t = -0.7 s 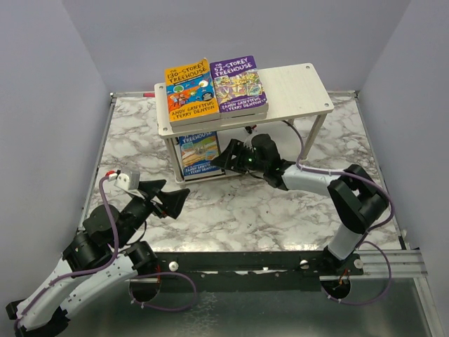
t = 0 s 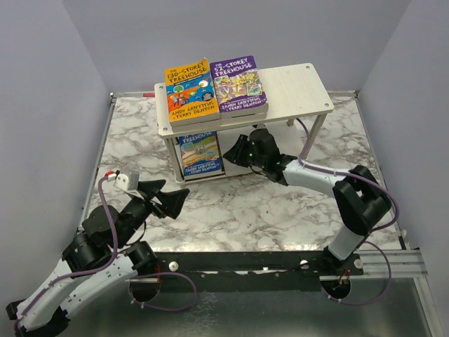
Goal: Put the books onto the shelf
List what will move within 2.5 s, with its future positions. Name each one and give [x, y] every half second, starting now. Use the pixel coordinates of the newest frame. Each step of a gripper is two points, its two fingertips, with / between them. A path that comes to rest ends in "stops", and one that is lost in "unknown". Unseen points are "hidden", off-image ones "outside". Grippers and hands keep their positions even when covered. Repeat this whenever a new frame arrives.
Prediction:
robot's left gripper: [165, 180]/[187, 188] [165, 180]/[187, 188] [165, 180]/[187, 188] [167, 180]/[190, 188] [181, 182]/[203, 192] [185, 174]/[208, 184]
robot's right gripper: [225, 155]/[228, 156] [225, 156]/[225, 156] [223, 157]/[223, 157] [239, 161]/[241, 161] [256, 169]/[275, 169] [279, 176]/[300, 173]

